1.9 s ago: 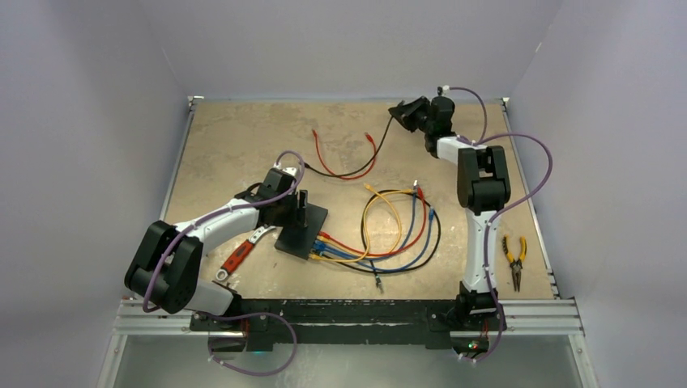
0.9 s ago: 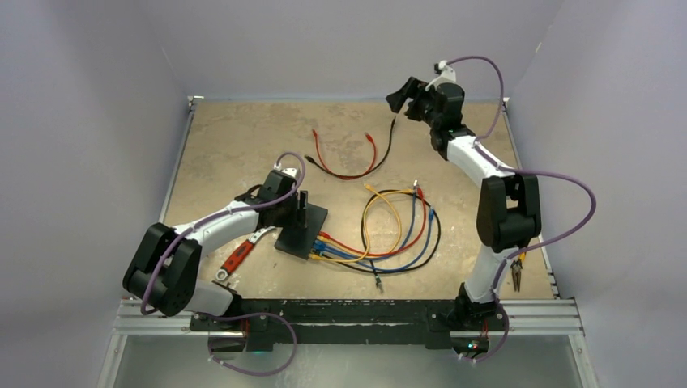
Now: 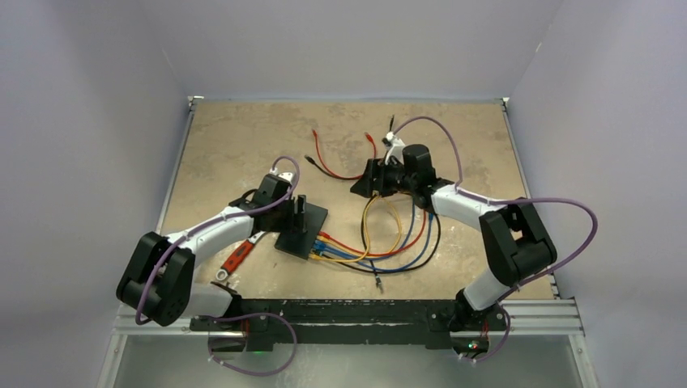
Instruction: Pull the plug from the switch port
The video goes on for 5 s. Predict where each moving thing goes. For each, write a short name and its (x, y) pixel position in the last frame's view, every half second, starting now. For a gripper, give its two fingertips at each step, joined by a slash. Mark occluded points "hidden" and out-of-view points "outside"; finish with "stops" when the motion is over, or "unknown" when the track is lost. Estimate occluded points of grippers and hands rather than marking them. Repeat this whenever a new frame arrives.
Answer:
robot's right gripper: (351, 189)/(367, 186) (332, 220)/(344, 216) (327, 228)/(334, 226) (331, 236)/(337, 234) (330, 240)/(334, 239) (327, 239)/(330, 239) (323, 234)/(326, 235) stops

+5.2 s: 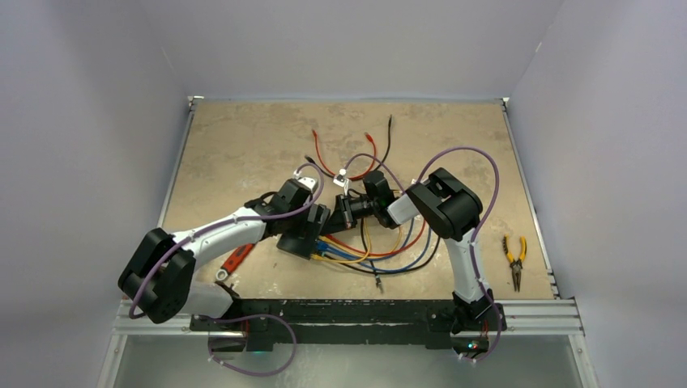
robot's left gripper: (288, 226)/(317, 235) (294, 227)/(322, 239) (294, 226)/(321, 238) (296, 228)/(319, 239) (304, 232)/(317, 237) stops
robot's right gripper: (322, 233)/(322, 233) (322, 233)/(322, 233) (322, 233)/(322, 233) (322, 233)/(322, 233) (322, 234)/(322, 234) (323, 234)/(323, 234) (324, 233)/(324, 233) (332, 236)/(332, 236) (330, 216)/(332, 216) (337, 218)/(346, 213) (337, 229)/(342, 225)

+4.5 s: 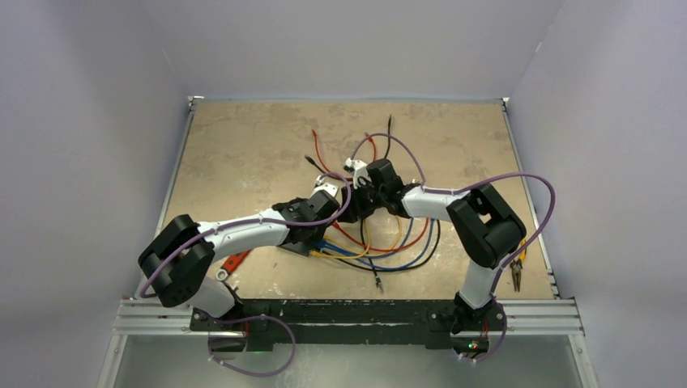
red ethernet cable: (388, 228) (388, 228) (389, 226) (389, 221) (389, 216) (375, 202) (357, 186) (362, 161) (371, 144) (381, 132) (389, 117)
yellow ethernet cable: (364, 226) (364, 226) (364, 226) (363, 225) (363, 223) (362, 222) (361, 222) (356, 217) (349, 215) (344, 215) (340, 214)
robot's right gripper: (338, 219)/(346, 214) (337, 230)/(342, 225) (336, 222)/(338, 221) (338, 223)/(338, 223) (343, 199)/(343, 199) (348, 156)/(348, 156) (350, 121)/(350, 121) (362, 93)/(362, 93) (391, 69)/(391, 69) (408, 57)/(408, 57) (419, 39)/(419, 39)

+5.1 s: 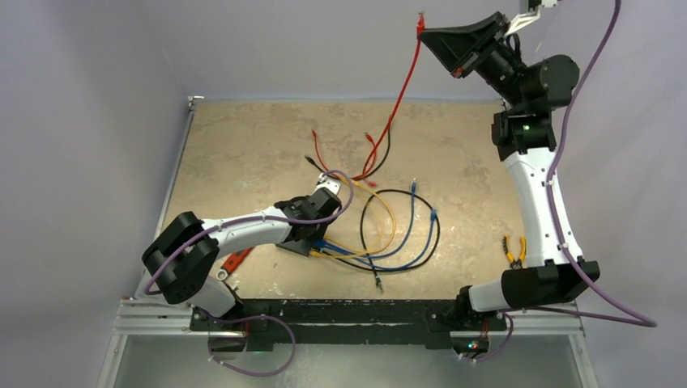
red ethernet cable: (391, 111) (430, 84) (409, 99) (398, 111) (377, 136) (360, 150) (354, 159) (353, 169) stops
yellow ethernet cable: (339, 213) (370, 232) stops
robot's left gripper: (308, 225)/(318, 229) (308, 225)/(318, 229) (309, 225)/(318, 229) (309, 225)/(319, 229) (309, 225)/(319, 229) (309, 225)/(319, 229) (309, 225)/(319, 229) (310, 225)/(320, 229) (316, 227)/(338, 236) (308, 209)/(332, 214) (282, 216)/(305, 212)
robot's right gripper: (424, 31)/(424, 31) (429, 18)/(429, 18) (403, 51)/(403, 51) (389, 63)/(389, 63) (345, 99)/(345, 99) (324, 124)/(324, 124) (315, 125)/(315, 125) (321, 127)/(328, 127) (330, 144)/(339, 142) (342, 181)/(352, 179) (332, 221)/(339, 218)

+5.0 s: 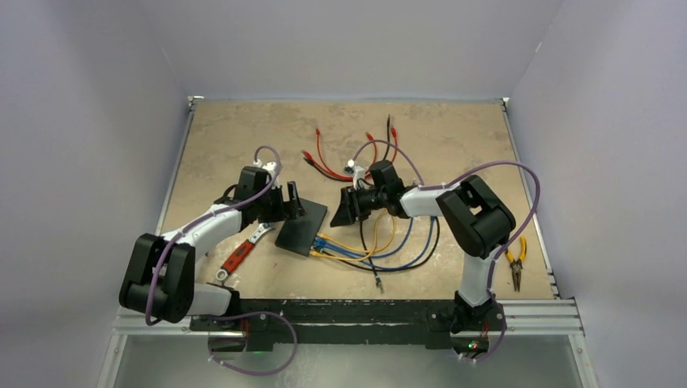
robot's left gripper: (282, 216)/(305, 213) (287, 221)/(305, 218) (293, 221)/(308, 219) (284, 230)/(308, 228) (289, 233)/(309, 231) (292, 233)/(311, 231) (293, 231)/(311, 229) (295, 229)/(312, 227) (295, 226)/(312, 224) (292, 225)/(317, 228) (302, 232)/(324, 241)
robot's right gripper: (332, 223)/(339, 220) (332, 232)/(338, 230) (333, 236)/(336, 235) (332, 238)/(336, 236) (333, 241)/(337, 239) (330, 241)/(332, 241) (328, 239)/(330, 240) (323, 237)/(324, 237) stops

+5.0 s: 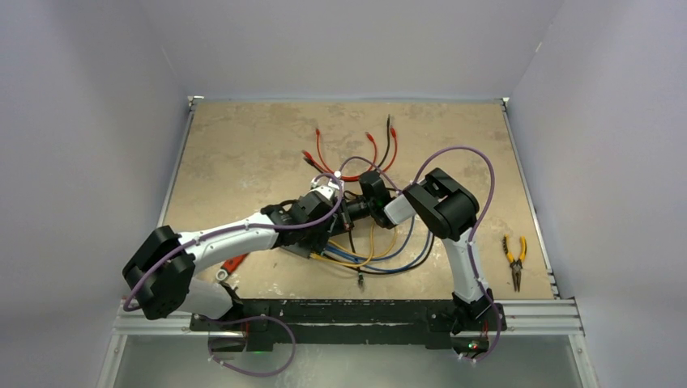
black network switch: (306, 230) (306, 230) (306, 229) (308, 228) (310, 227) (314, 225) (322, 225) stops
yellow ethernet cable: (368, 230) (367, 230) (367, 230) (369, 231) (370, 232) (374, 232) (383, 234) stops
blue ethernet cable: (380, 238) (380, 238) (380, 238) (381, 238) (382, 238) (385, 238) (393, 239) stops
blue ethernet cable: (386, 253) (386, 253) (386, 253) (387, 253) (389, 253) (391, 253) (401, 256) stops
long black cable: (380, 237) (379, 238) (379, 238) (380, 238) (381, 239) (384, 239) (393, 241) stops
robot's left gripper: (302, 232)/(323, 241) (302, 233)/(316, 238) (305, 235)/(314, 238) (310, 235)/(316, 237) (313, 234)/(318, 236) (316, 233)/(321, 234) (304, 223)/(313, 225) (309, 228)/(329, 238) (311, 232)/(328, 242) (317, 235)/(324, 238) (317, 234)/(323, 236)
robot's right gripper: (319, 238)/(319, 238) (319, 238)/(319, 238) (319, 237)/(319, 237) (323, 237)/(323, 237) (326, 236)/(326, 236) (330, 235)/(330, 235) (340, 237)/(340, 237) (337, 236)/(337, 236) (332, 235)/(332, 235) stops

